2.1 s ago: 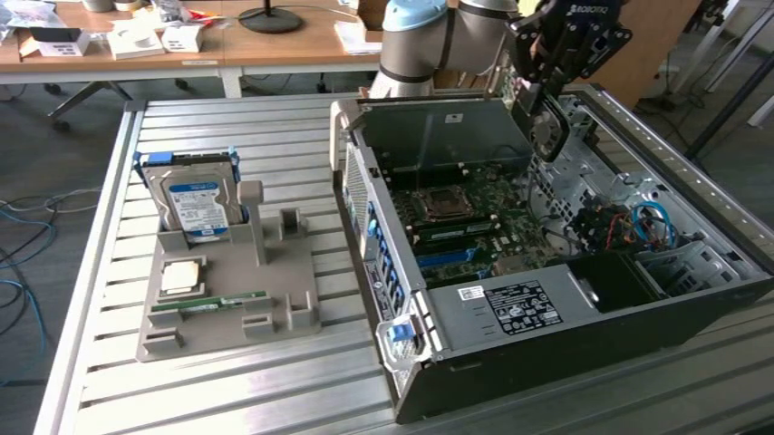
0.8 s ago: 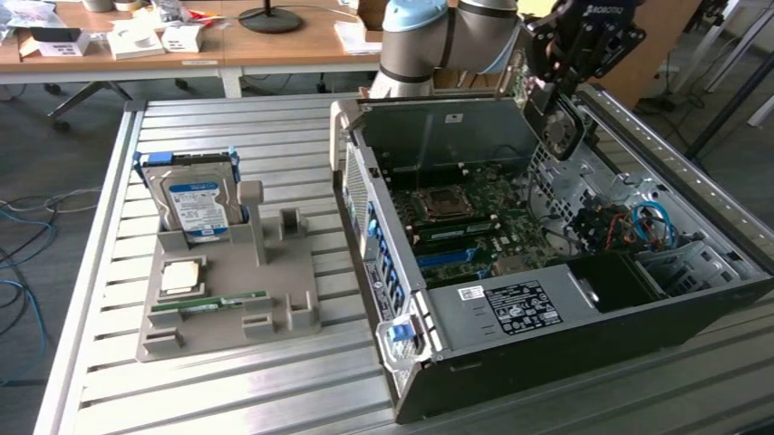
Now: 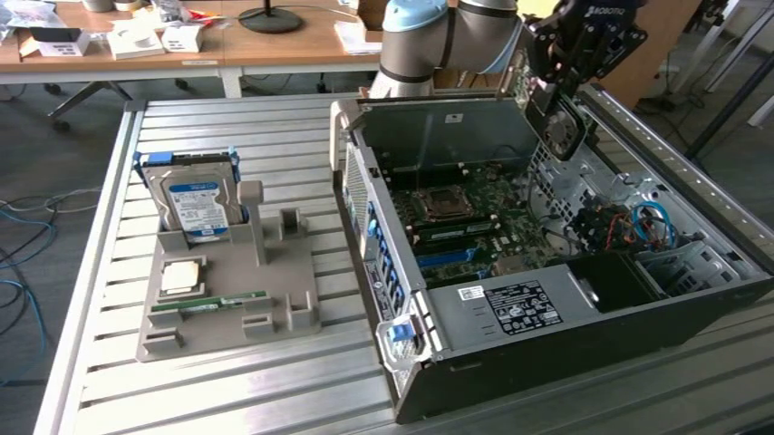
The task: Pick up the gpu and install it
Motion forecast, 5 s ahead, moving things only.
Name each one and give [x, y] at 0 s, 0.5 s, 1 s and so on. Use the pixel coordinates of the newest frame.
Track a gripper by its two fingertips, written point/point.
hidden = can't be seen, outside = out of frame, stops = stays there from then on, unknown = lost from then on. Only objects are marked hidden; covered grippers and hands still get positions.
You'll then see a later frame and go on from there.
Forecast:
green graphics card with black fan: [548, 106] [547, 109] [546, 111] [545, 114] [543, 117] [541, 122] stops
black Robotiq gripper: [548, 114]/[559, 110] [547, 116]/[558, 113] [547, 119]/[557, 115] [546, 121]/[557, 118] [544, 126]/[555, 122] [542, 131]/[553, 127] stops

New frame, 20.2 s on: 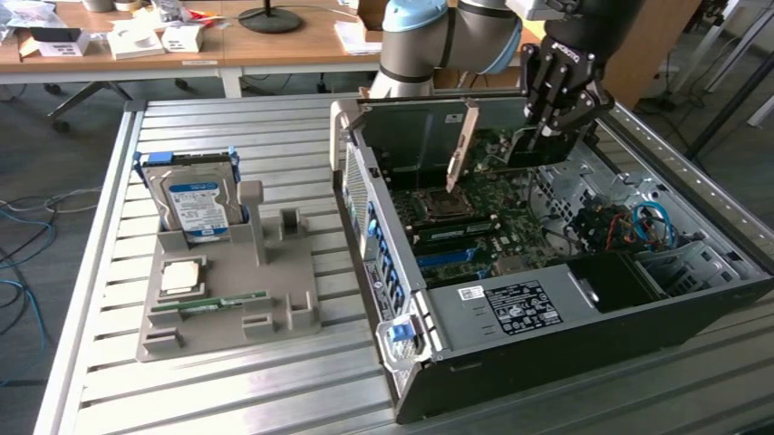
green graphics card with black fan: [516, 149] [516, 149] [516, 149] [514, 151] [513, 152] [511, 154] [509, 155] [508, 157] stops
black Robotiq gripper: [542, 146]/[537, 139] [542, 146]/[537, 139] [541, 147]/[536, 140] [540, 148]/[535, 141] [538, 150]/[533, 142] [536, 151]/[531, 144] [534, 153]/[529, 145] [533, 155]/[528, 147] stops

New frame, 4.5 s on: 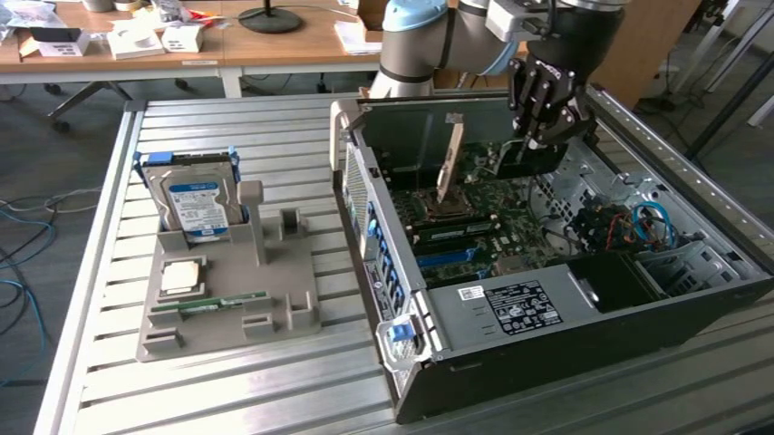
green graphics card with black fan: [505, 161] [505, 162] [503, 165] [501, 169] [498, 174] [497, 177] [496, 178] [491, 180] [487, 181] stops
black Robotiq gripper: [530, 158]/[525, 151] [529, 159]/[524, 152] [527, 162]/[522, 155] [525, 167]/[520, 160] [522, 172]/[517, 165] [520, 176]/[515, 169] [519, 178]/[514, 170] [513, 180]/[509, 172] [509, 181]/[504, 174] [507, 185]/[502, 178] [505, 187]/[501, 180]

